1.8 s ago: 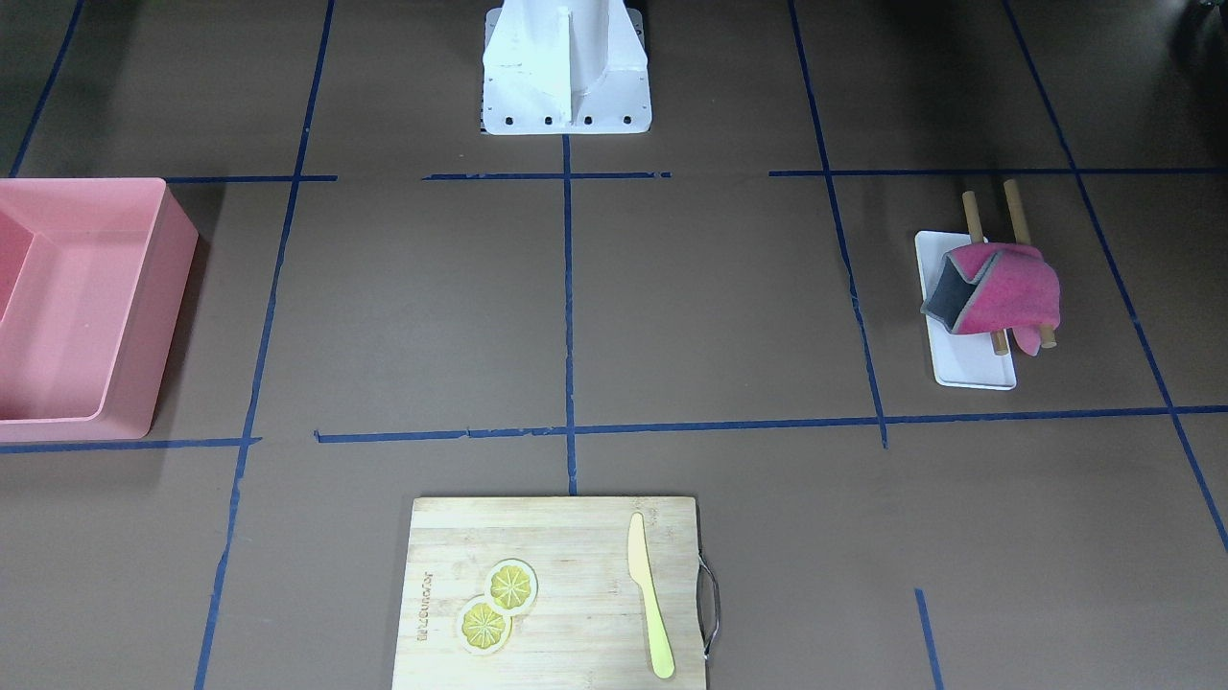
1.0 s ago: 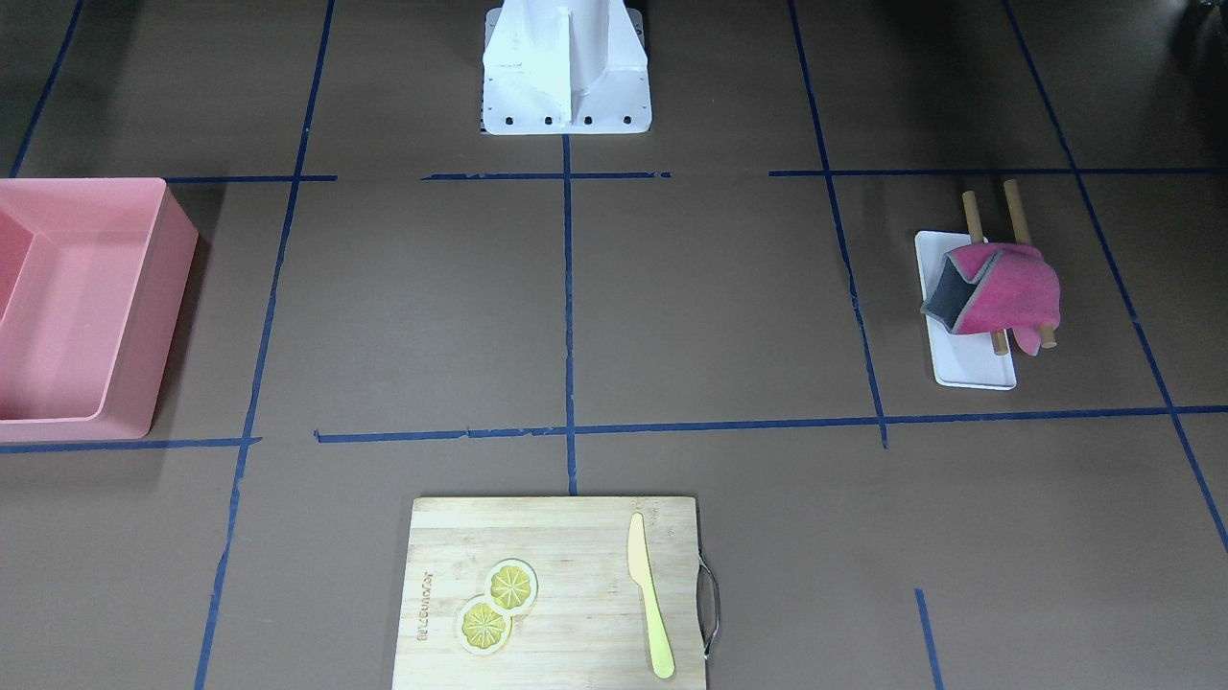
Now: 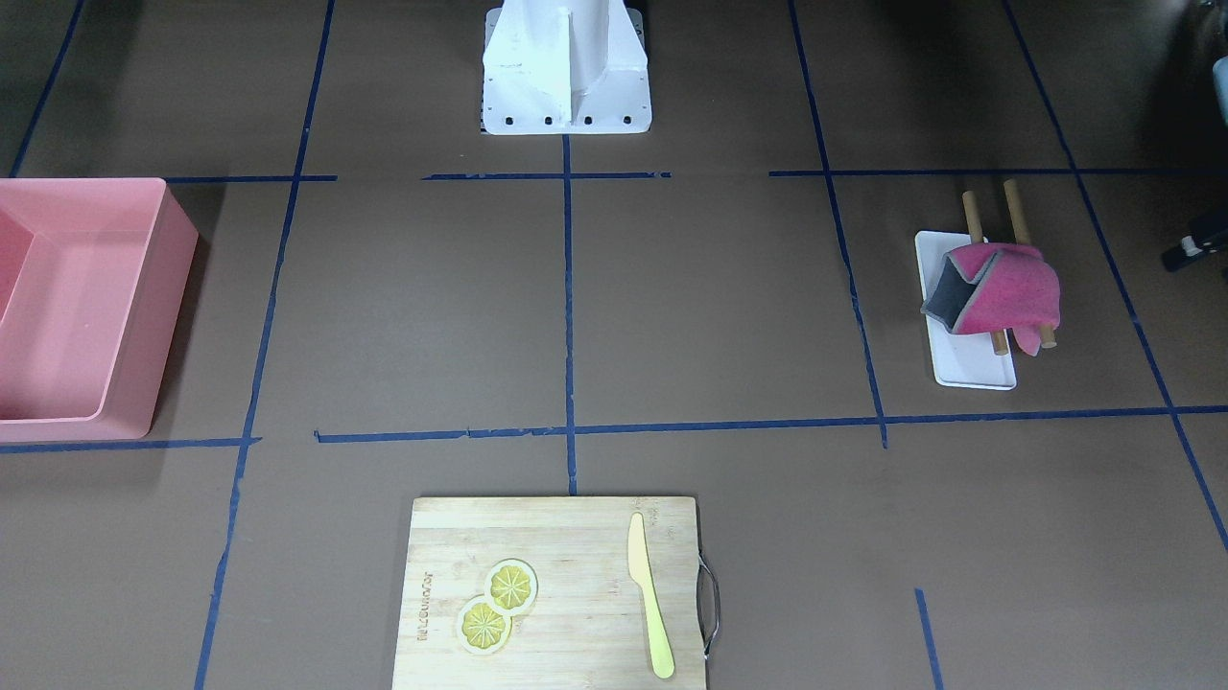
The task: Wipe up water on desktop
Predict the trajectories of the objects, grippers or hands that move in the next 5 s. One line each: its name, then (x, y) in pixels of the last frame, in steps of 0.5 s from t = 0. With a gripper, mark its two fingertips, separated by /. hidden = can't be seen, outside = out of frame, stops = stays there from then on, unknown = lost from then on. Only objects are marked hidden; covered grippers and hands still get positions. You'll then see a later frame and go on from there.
pink and grey cloth: (996, 291) (996, 291) (996, 291) (996, 291) (999, 289) (1007, 284) (1015, 278) (1028, 270) (1044, 260) (1058, 252) (1030, 260)
robot's left gripper: (1207, 280)/(1152, 266) (1102, 277)/(1053, 268) (1066, 280)/(1019, 272) (1057, 282)/(1017, 276) (1047, 283)/(1020, 278) (1033, 281)/(1030, 281) (1042, 273)/(1039, 272) (1080, 250)/(1078, 249) (1092, 220)/(1089, 219) (1092, 224)/(1089, 223) (1057, 231)/(1053, 230)

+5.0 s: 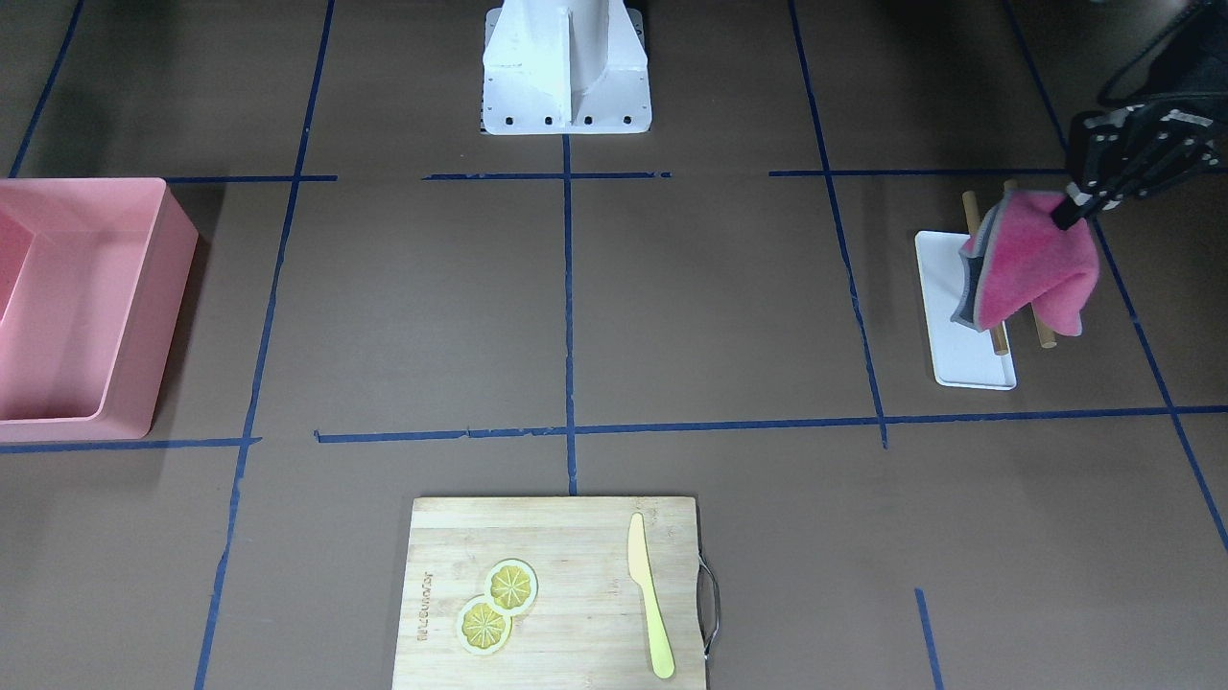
pink and grey cloth: (1028, 261) (919, 244) (809, 227) (728, 232) (679, 249) (629, 249) (584, 237) (564, 232) stops
robot's left gripper: (1053, 230)/(1049, 229) (964, 205)/(959, 204) (830, 186)/(825, 186) (745, 212)/(741, 211) (702, 232)/(698, 232) (646, 231)/(641, 231) (584, 218)/(580, 218) (572, 213)/(568, 212) stops
robot's right gripper: outside outside (80, 281)/outside (309, 261)/(232, 310) (489, 203)/(424, 258) (556, 172)/(497, 226) (565, 165)/(508, 219) (569, 167)/(515, 217) (570, 172)/(526, 213) (558, 190)/(544, 202) (551, 195)/(550, 196)

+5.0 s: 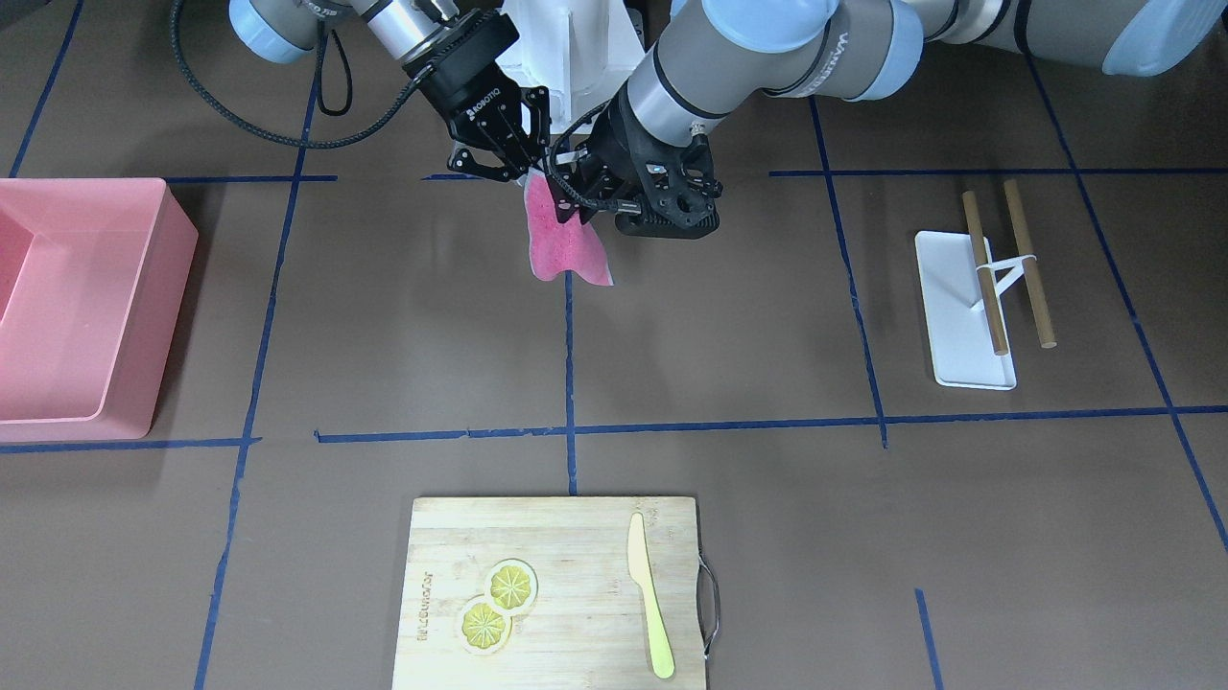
pink and grey cloth: (566, 234) (535, 216) (505, 199) (474, 181) (471, 206) (469, 234) (437, 279) (362, 348) (335, 374) (369, 350) (412, 305)
robot's left gripper: (572, 216)/(564, 216) (618, 222)/(549, 218) (696, 245)/(620, 246) (834, 239)/(752, 236) (988, 216)/(896, 210) (1077, 205)/(983, 199) (1085, 204)/(992, 200) (1092, 203)/(999, 199) (1102, 199)/(1008, 195) (1107, 197)/(1013, 195) (1125, 198)/(1030, 196)
robot's right gripper: (551, 195)/(549, 197) (542, 186)/(540, 188) (506, 141)/(504, 142) (463, 136)/(461, 137) (451, 162)/(449, 162) (451, 187)/(449, 187) (413, 254)/(411, 254) (327, 341)/(325, 341) (255, 382)/(253, 381) (346, 319)/(344, 319) (434, 234)/(432, 233)

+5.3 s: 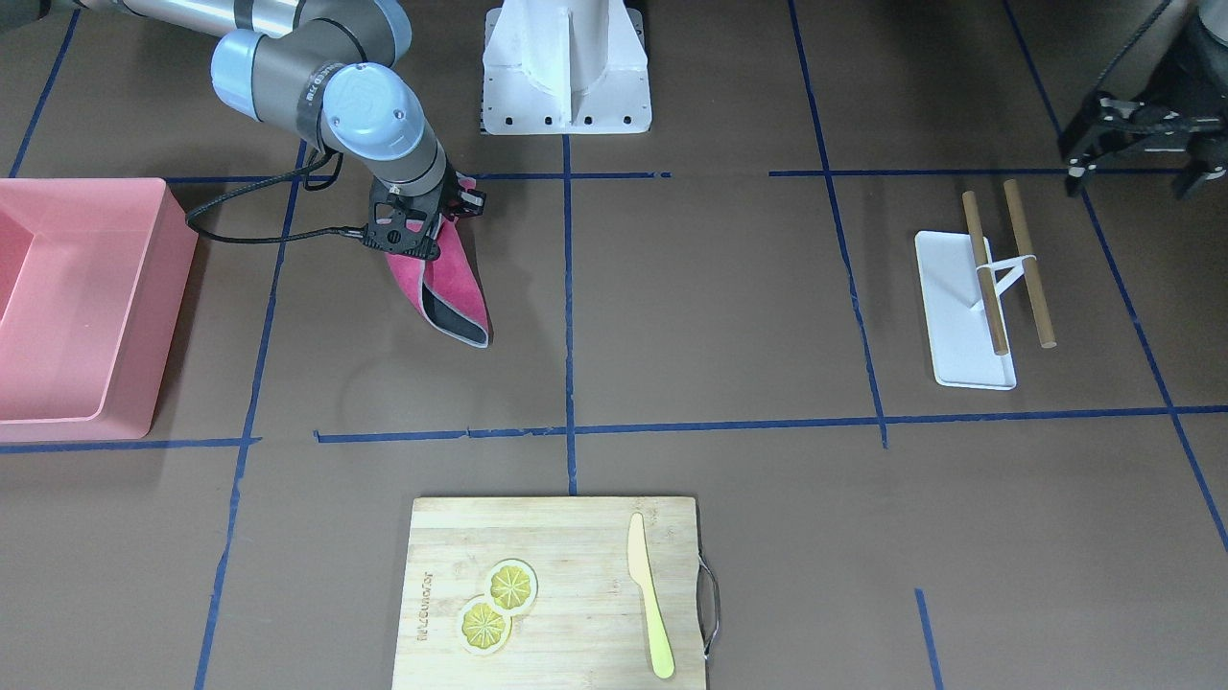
pink and grey cloth: (441, 272) (391, 322) (340, 372) (366, 344) (415, 292) (456, 255) (495, 222) (375, 218) (227, 220) (79, 222) (30, 233)
robot's left gripper: (1162, 198)/(1066, 194) outside/(1167, 202) outside outside stops
robot's right gripper: (450, 213)/(448, 213) (394, 281)/(393, 281) (318, 342)/(316, 342) (353, 318)/(351, 318) (444, 231)/(442, 231) (491, 190)/(489, 190) (479, 177)/(477, 177) (387, 160)/(385, 160) (201, 150)/(199, 150) (13, 163)/(10, 163) outside

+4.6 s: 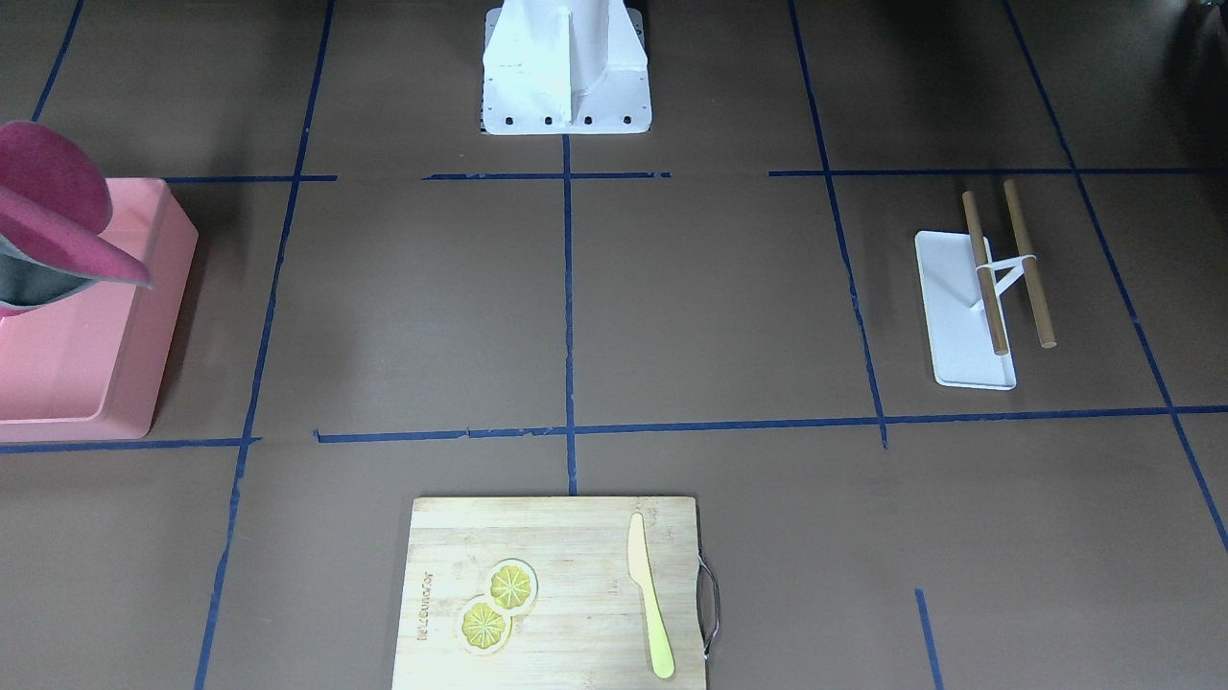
pink and grey cloth: (46, 222) (25, 236) (47, 276) (86, 322) stops

